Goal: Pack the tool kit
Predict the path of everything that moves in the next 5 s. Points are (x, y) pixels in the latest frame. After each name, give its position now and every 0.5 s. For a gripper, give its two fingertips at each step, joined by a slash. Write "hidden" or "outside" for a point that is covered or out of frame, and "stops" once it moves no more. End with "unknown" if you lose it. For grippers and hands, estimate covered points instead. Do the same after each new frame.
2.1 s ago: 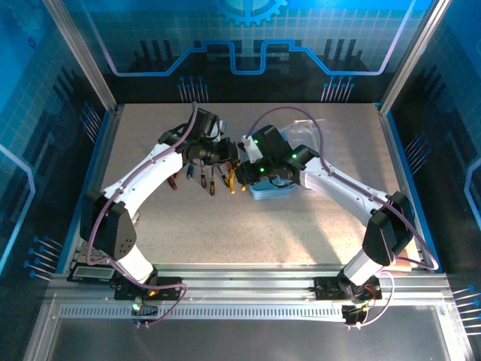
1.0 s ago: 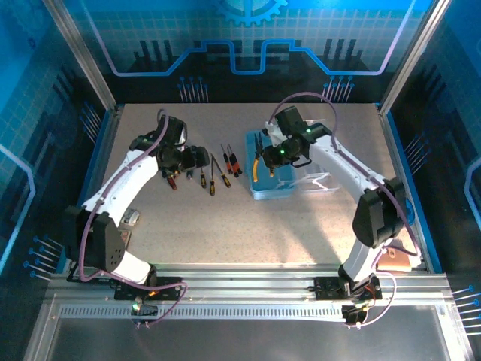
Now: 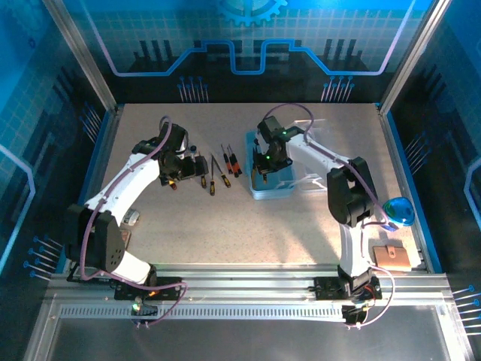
red-handled ratchet wrench: hidden hidden hidden (179, 164) (179, 163) (181, 162) (182, 159) (217, 152) (243, 152) (248, 153) (249, 153)
robot's left gripper: (177, 179)/(202, 172) (178, 178)/(204, 171) (176, 180)/(201, 174) (174, 164)/(192, 160) (174, 154)/(187, 152) (177, 160)/(183, 160) (180, 158)/(181, 158) (211, 134)/(212, 134) (247, 143)/(247, 143) (249, 144)/(249, 144) (246, 146)/(254, 144)
robot's right gripper: (262, 171)/(263, 171) (255, 165)/(262, 164) (242, 164)/(265, 157) (260, 168)/(284, 159) (271, 168)/(295, 161) (273, 168)/(297, 162) (280, 171)/(304, 164) (256, 174)/(277, 167) (247, 167)/(263, 163) (244, 160)/(251, 159) (246, 160)/(250, 160)

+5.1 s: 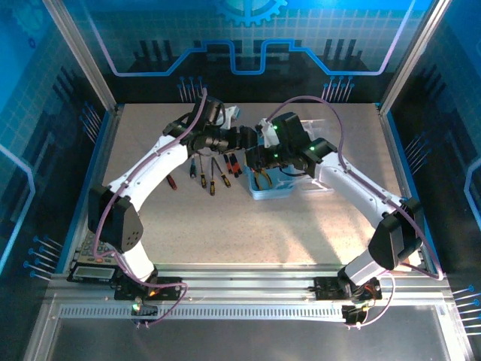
red-handled ratchet wrench: (250, 153) (274, 154) (277, 154) (278, 156) hidden (280, 159) stops
robot's left gripper: (242, 146)/(257, 143) (186, 141)/(209, 133) (169, 172)/(194, 165) (167, 174)/(193, 167) (167, 174)/(193, 167) (168, 175)/(193, 168) (168, 175)/(194, 168) (173, 182)/(198, 176) (195, 185)/(211, 183) (197, 185)/(206, 183) (200, 183)/(202, 183)
robot's right gripper: (247, 160)/(250, 160) (273, 164)/(277, 163) (282, 164)/(286, 163) (281, 165)/(285, 164) (278, 165)/(284, 164) (277, 162)/(285, 159) (274, 165)/(285, 162) (266, 162)/(291, 154) (265, 165)/(289, 156) stops

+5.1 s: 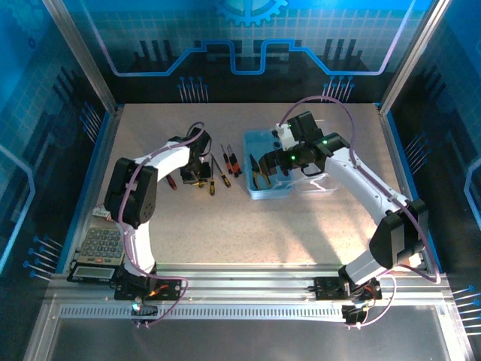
yellow and black screwdriver: (201, 171) (222, 143) (254, 141) (256, 141) (273, 137) (298, 146) (308, 155) (311, 156) stops
robot's left gripper: (200, 182)/(202, 182) (220, 159)/(222, 159) (250, 161)/(252, 161) (252, 162)/(254, 162) (243, 158)/(261, 156) (195, 158)/(219, 154) (192, 164)/(217, 160) (193, 166)/(217, 162) (199, 175)/(223, 171) (214, 164)/(228, 161) (216, 162)/(225, 161)
robot's right gripper: (264, 167)/(287, 158) (258, 156)/(276, 153) (255, 141)/(265, 142) (252, 139)/(255, 140) (259, 138)/(259, 138) (299, 143)/(300, 143) (304, 148)/(304, 148) (298, 148)/(304, 147) (292, 143)/(318, 140) (290, 154)/(316, 150) (288, 153)/(313, 149)

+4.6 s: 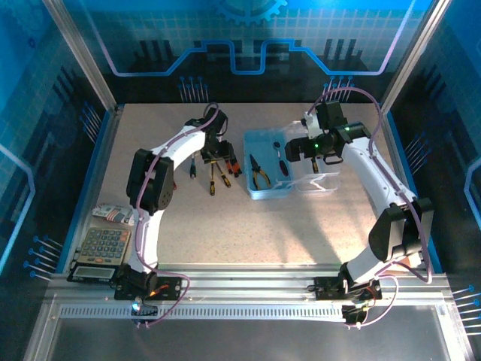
orange and black screwdriver: (227, 160) (227, 160) (227, 160) (228, 160) (226, 160) (222, 161) (219, 161) (235, 137) (242, 137) (248, 137) (260, 135)
robot's left gripper: (215, 161)/(229, 159) (217, 161)/(226, 160) (219, 160)/(228, 159) (221, 160)/(229, 159) (220, 161)/(228, 160) (221, 161)/(223, 161) (219, 160)/(220, 160) (234, 137)/(235, 136) (246, 138)/(246, 138) (248, 138)/(249, 137) (241, 142)/(253, 135)
robot's right gripper: (290, 154)/(315, 150) (288, 153)/(313, 149) (287, 153)/(312, 150) (286, 154)/(311, 150) (286, 155)/(310, 151) (285, 155)/(309, 151) (286, 153)/(311, 149) (274, 153)/(290, 150) (251, 156)/(264, 153) (245, 152)/(252, 151) (254, 151)/(255, 151)

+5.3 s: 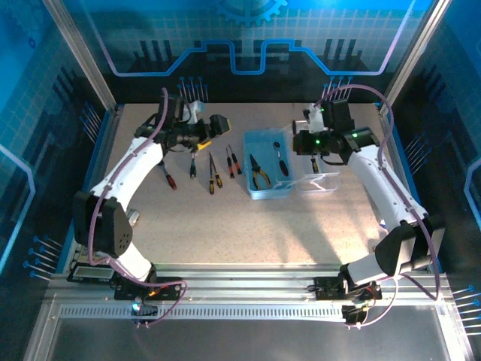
orange and black screwdriver: (295, 134) (329, 153) (327, 153) (328, 154) (329, 156) (329, 156) (329, 156) (329, 156) (329, 156) hidden hidden
robot's left gripper: (211, 141)/(230, 130) (184, 169)/(208, 161) (184, 170)/(208, 163) (183, 171)/(207, 164) (181, 176)/(206, 170) (183, 159)/(204, 153) (186, 154)/(201, 150) (190, 153)/(193, 152) (189, 146)/(190, 146) (195, 150)/(196, 150) (193, 159)/(208, 160)
robot's right gripper: (294, 145)/(294, 145) (333, 162)/(334, 162) (331, 167)/(332, 167) (326, 164)/(337, 164) (300, 160)/(327, 155) (292, 160)/(318, 155) (291, 161)/(317, 156) (290, 162)/(315, 156) (282, 161)/(307, 155) (275, 162)/(300, 155) (275, 162)/(300, 155)

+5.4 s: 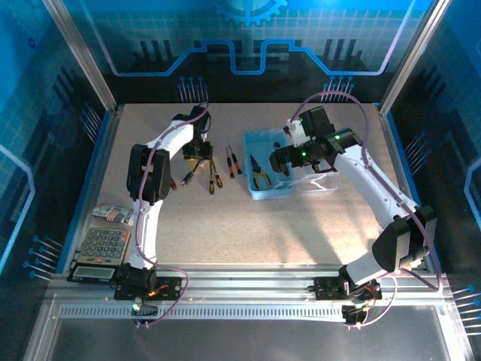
green-handled ratchet wrench: (193, 170) (194, 170) (191, 174) (205, 165) (225, 161) (230, 161) (231, 161) (233, 161) (249, 157) (270, 153) (290, 148)
robot's left gripper: (194, 160)/(206, 160) (195, 159)/(201, 159) (192, 162)/(197, 162) (200, 145)/(205, 143) (225, 143)/(229, 140) (227, 141)/(231, 138) (227, 141)/(231, 138) (223, 143)/(233, 135) (190, 135)/(212, 124) (172, 167)/(198, 158) (173, 166)/(198, 158)
robot's right gripper: (275, 163)/(299, 156) (275, 164)/(299, 156) (274, 164)/(298, 157) (267, 165)/(290, 158) (235, 167)/(251, 163) (229, 168)/(243, 166) (230, 168)/(235, 167) (232, 167)/(233, 167) (278, 158)/(280, 158) (290, 156)/(291, 155) (290, 156)/(292, 156)

